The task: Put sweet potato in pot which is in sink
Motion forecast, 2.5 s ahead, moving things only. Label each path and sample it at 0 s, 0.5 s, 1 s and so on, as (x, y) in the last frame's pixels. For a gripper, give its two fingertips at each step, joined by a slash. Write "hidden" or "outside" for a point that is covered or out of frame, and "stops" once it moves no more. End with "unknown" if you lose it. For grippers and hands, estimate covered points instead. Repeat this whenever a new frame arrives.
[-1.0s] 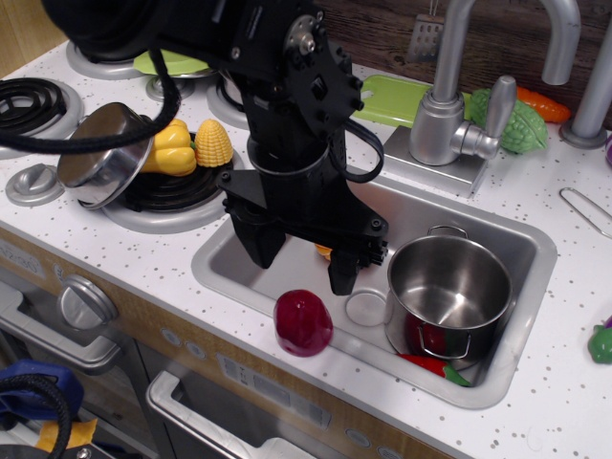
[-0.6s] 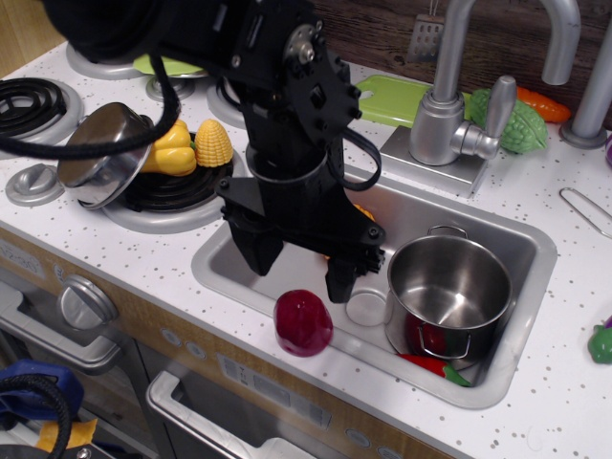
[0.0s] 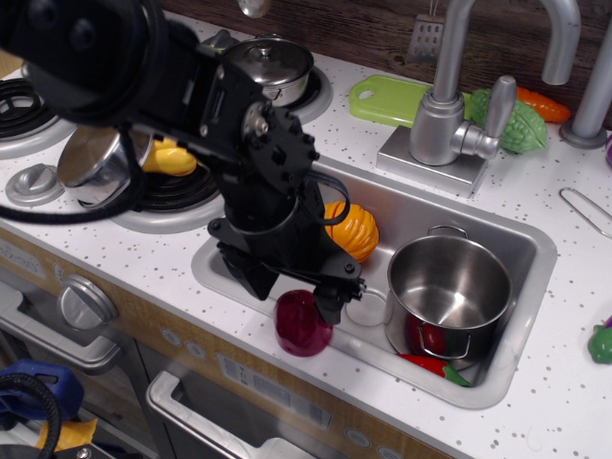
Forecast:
dark red sweet potato: (303, 323) (303, 323) (295, 332) (347, 316) (398, 300) (450, 283)
black robot gripper: (261, 298)/(331, 323) (267, 316)/(334, 337) (266, 327)/(325, 345) (319, 289)/(384, 310) (372, 252)/(442, 275) (425, 214)/(501, 239)

